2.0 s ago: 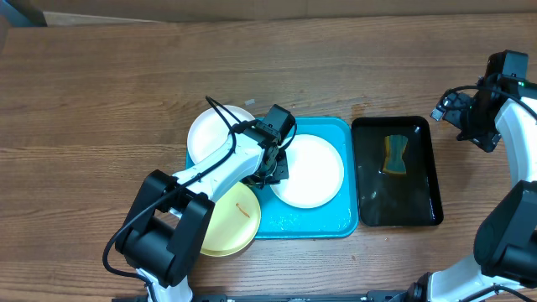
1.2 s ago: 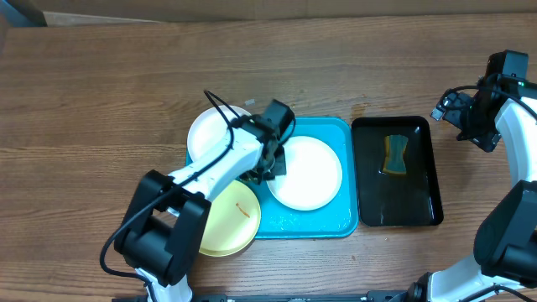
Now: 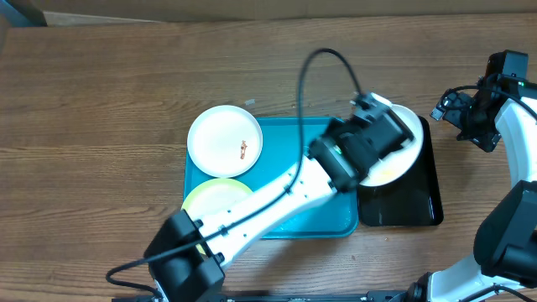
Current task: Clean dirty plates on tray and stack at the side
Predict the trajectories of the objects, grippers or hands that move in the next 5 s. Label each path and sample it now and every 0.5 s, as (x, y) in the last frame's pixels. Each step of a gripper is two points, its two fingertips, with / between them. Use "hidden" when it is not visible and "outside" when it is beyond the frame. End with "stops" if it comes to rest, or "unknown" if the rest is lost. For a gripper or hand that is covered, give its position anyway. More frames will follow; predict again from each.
plain white plate: (383, 144) (403, 143) (404, 137) (395, 135) (368, 142) (264, 120) (159, 98) (138, 102) (140, 109) stops
robot's left gripper: (348, 129)/(348, 129) (373, 131)/(373, 131) (381, 126)/(381, 126) (367, 121)/(367, 122) (343, 121)/(343, 121) (210, 87)/(210, 86) (107, 107)/(107, 106) (105, 118)/(105, 118) (102, 126)/(113, 116) (126, 131)/(145, 112) (179, 147)/(197, 141)

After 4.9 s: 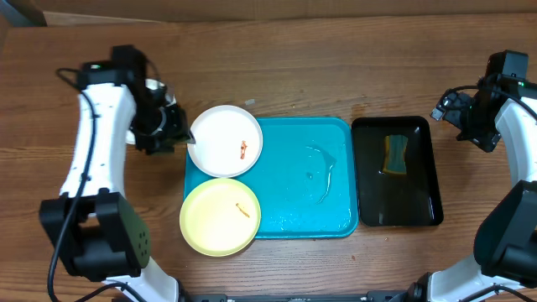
pinkish white plate: (225, 141) (225, 141) (225, 141) (225, 141) (239, 142) (270, 148) (294, 154) stops
robot's left gripper: (175, 149)/(193, 141) (176, 144)/(192, 139) (183, 146)/(193, 143) (187, 150)/(195, 147) (202, 149)/(210, 147) (240, 155)/(249, 155) (249, 154)/(262, 154) stops
robot's right gripper: (436, 116)/(471, 139) (436, 116)/(471, 139) (436, 116)/(471, 139) (436, 116)/(471, 139) (436, 116)/(471, 139) (436, 116)/(471, 139) (436, 116)/(471, 139) (436, 116)/(471, 139) (436, 116)/(471, 139) (423, 115)/(447, 132) (396, 136)/(426, 145)

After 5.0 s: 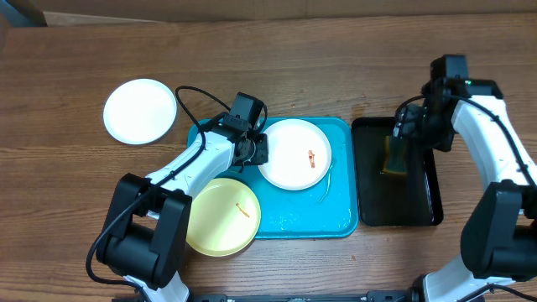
robot's left gripper: (250, 154)/(260, 153) (256, 156)/(265, 156) (255, 156)/(266, 156) (254, 156)/(266, 156) (254, 156)/(266, 156) (254, 156)/(267, 156) (255, 158)/(265, 158) (255, 156)/(265, 156) (259, 155)/(259, 155) (257, 163)/(266, 163) (260, 163)/(260, 163)
robot's right gripper: (396, 136)/(426, 145) (385, 157)/(414, 166) (385, 162)/(406, 168) (382, 164)/(404, 171) (384, 147)/(406, 153) (384, 148)/(405, 154) (390, 156)/(399, 159) (390, 157)/(399, 160) (393, 160)/(397, 161) (394, 155)/(394, 155) (391, 155)/(391, 155)

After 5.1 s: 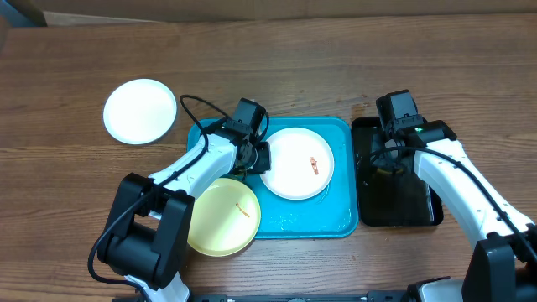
green and yellow sponge: (387, 156) (387, 156) (391, 159) (368, 150) (326, 154) (323, 162) (320, 161) (309, 161) (310, 160) (350, 158) (390, 157)
robot's right gripper: (391, 155)/(391, 155) (389, 155)/(389, 155) (395, 157)/(395, 157) (363, 143)/(363, 143) (328, 148)/(328, 148) (326, 160)/(326, 160) (321, 160)/(321, 160) (308, 169)/(308, 169) (306, 147)/(306, 147) (380, 152)/(380, 152) (383, 153)/(394, 155)

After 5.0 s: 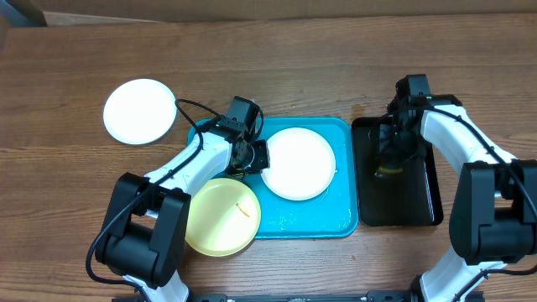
green and yellow sponge: (390, 157) (391, 156) (390, 156) (391, 156) (391, 155) (388, 154) (388, 154) (388, 154) (403, 152) stops
black water tray: (397, 171) (397, 171) (397, 171) (397, 171) (397, 171) (397, 171) (397, 171) (397, 171) (408, 170) stops
robot's right gripper: (383, 153)/(394, 155) (380, 160)/(398, 162) (374, 160)/(399, 163) (372, 151)/(400, 155) (379, 149)/(393, 151) (378, 160)/(401, 164) (378, 162)/(404, 166) (394, 133)/(424, 142) (415, 127)/(446, 147) (394, 138)/(394, 138) (379, 147)/(379, 147)

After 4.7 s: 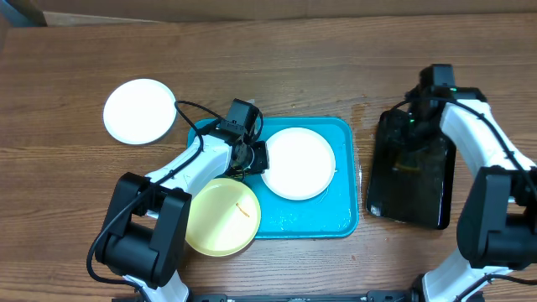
green and yellow sponge: (408, 152) (406, 152) (402, 151) (397, 150) (394, 150) (392, 149) (392, 149) (391, 149) (389, 147) stops
black water tray: (412, 169) (411, 169) (407, 169) (402, 168) (400, 167) (399, 167) (398, 167) (398, 166) stops
robot's right gripper: (389, 143)/(389, 143) (380, 146)/(380, 146) (371, 151)/(371, 151) (366, 155)/(366, 155) (363, 158)/(363, 158) (362, 159)/(363, 159) (366, 139)/(367, 139) (361, 141)/(361, 141) (358, 143)/(358, 143) (356, 143)/(356, 143) (408, 116)/(411, 117)

